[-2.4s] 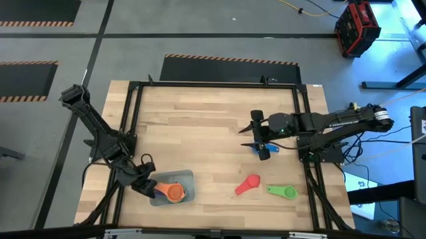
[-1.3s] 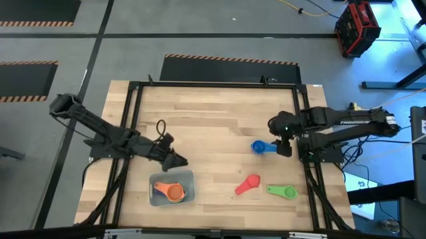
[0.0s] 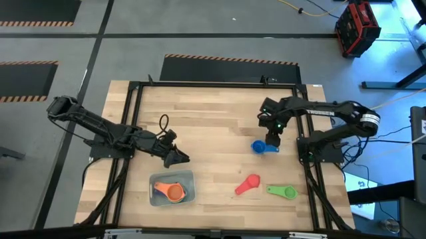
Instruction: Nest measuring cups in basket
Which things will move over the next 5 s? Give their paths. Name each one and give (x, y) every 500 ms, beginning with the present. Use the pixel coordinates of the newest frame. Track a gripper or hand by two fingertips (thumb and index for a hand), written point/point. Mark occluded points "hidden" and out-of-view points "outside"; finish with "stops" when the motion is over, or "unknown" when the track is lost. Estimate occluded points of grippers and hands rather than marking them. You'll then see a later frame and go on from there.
blue measuring cup: (264, 147) (264, 147) (264, 147) (264, 147) (263, 147) (261, 145) (252, 139) (239, 121) (226, 103) (219, 92) (219, 92)
robot's left gripper: (189, 158)/(190, 160) (189, 158)/(190, 160) (189, 158)/(190, 160) (189, 158)/(190, 160) (190, 153)/(191, 157) (190, 152)/(191, 155) (191, 144)/(192, 148) (188, 126)/(191, 130) (199, 119)/(203, 124) (209, 113)/(213, 119) (217, 107)/(222, 114)
robot's right gripper: (266, 145)/(267, 139) (260, 144)/(262, 138) (259, 143)/(260, 137) (259, 142)/(260, 139) (259, 141)/(259, 139) (259, 141)/(259, 140) (246, 133)/(246, 133) (225, 103)/(225, 103) (224, 89)/(224, 89) stops

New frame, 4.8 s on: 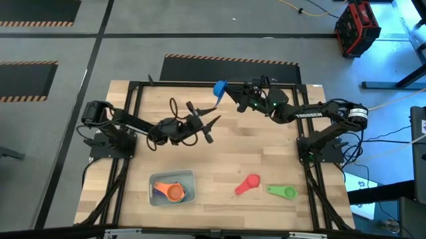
robot's left gripper: (217, 108)/(221, 115) (214, 110)/(218, 116) (213, 107)/(218, 113) (214, 104)/(219, 110) (215, 104)/(217, 107) stops
robot's right gripper: (224, 87)/(224, 87) (224, 88)/(224, 88) (223, 89)/(224, 89) (224, 88)/(224, 88) (224, 88)/(224, 88) (224, 88)/(224, 88) (224, 88)/(224, 88) (223, 91)/(223, 91) (222, 96)/(222, 95) stops

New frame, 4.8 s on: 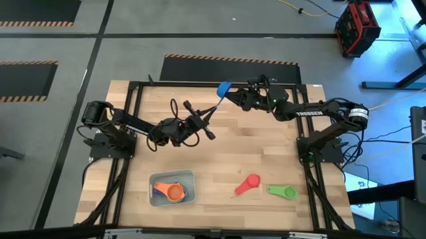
blue measuring cup: (222, 93) (222, 92) (221, 92) (215, 90) (205, 103) (192, 138) (190, 177) (187, 203) (174, 202) (171, 196) (169, 191)
robot's left gripper: (216, 106)/(216, 106) (216, 106)/(216, 106) (216, 106)/(216, 106) (211, 101)/(211, 101) (202, 115)/(202, 115) (183, 155)/(183, 155) (176, 191)/(176, 191) (173, 212)/(173, 212) (160, 210)/(160, 210) (153, 197)/(153, 197) (154, 196)/(154, 196)
robot's right gripper: (222, 95)/(222, 95) (222, 93)/(222, 92) (223, 92)/(223, 91) (226, 82)/(227, 82) (225, 98)/(224, 97) (224, 118)/(224, 117) (225, 137)/(225, 137) (228, 160)/(228, 160) (230, 173)/(230, 173) (233, 182)/(233, 182) (233, 181)/(233, 181)

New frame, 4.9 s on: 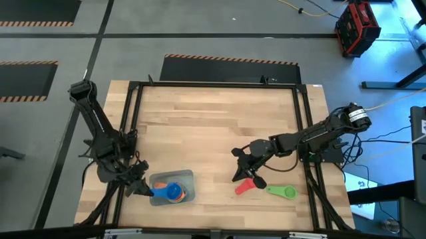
robot's left gripper: (153, 196)/(153, 196) (153, 195)/(153, 195) (155, 193)/(155, 194) (154, 195)/(154, 197) (145, 201)/(146, 201) (150, 192)/(150, 192) (155, 184)/(155, 185) (168, 165)/(168, 168) (172, 162)/(172, 165) stops
robot's right gripper: (233, 181)/(233, 181) (233, 182)/(233, 181) (233, 182)/(232, 181) (233, 182)/(232, 181) (233, 182)/(232, 181) (233, 181)/(233, 181) (233, 181)/(233, 181) (233, 182)/(232, 181) (234, 183)/(231, 178) (236, 191)/(232, 186) (239, 193)/(235, 186)

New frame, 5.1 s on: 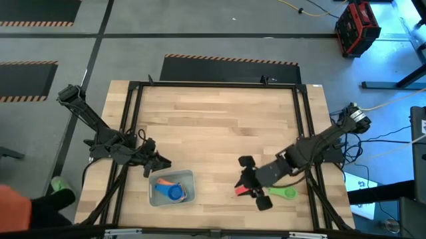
hand on the right: outside outside outside (17, 105)/(25, 104) outside outside outside outside (45, 111)/(55, 114) outside outside
robot's right gripper: (239, 196)/(236, 188) (236, 204)/(234, 197) (235, 201)/(232, 195) (236, 199)/(234, 192) (235, 197)/(233, 191) (236, 200)/(234, 193) (235, 197)/(233, 190) (236, 198)/(234, 191) (236, 198)/(234, 192) (240, 203)/(236, 194) (236, 199)/(232, 181)

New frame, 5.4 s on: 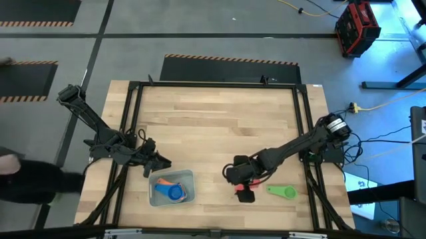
red measuring cup: (249, 184) hidden hidden hidden hidden (239, 187) (219, 181) (198, 175) (190, 171) (185, 168) (181, 165)
hand on the left: (17, 159)/(19, 167) outside outside outside outside (29, 140)/(32, 145) (36, 141)/(39, 146) (41, 147)/(44, 151) stops
hand on the right: outside outside (33, 50)/(39, 52) (46, 61)/(52, 62) (66, 78)/(72, 79) (84, 95)/(90, 96) (94, 110)/(100, 111) (95, 113)/(100, 116) stops
robot's right gripper: (236, 195)/(234, 178) (239, 198)/(236, 183) (239, 196)/(236, 185) (238, 194)/(236, 188) (236, 196)/(234, 190) (223, 196)/(221, 189) (204, 188)/(202, 181) (189, 182)/(187, 175) (181, 176)/(178, 169) (176, 173)/(174, 165) (176, 169)/(173, 161)

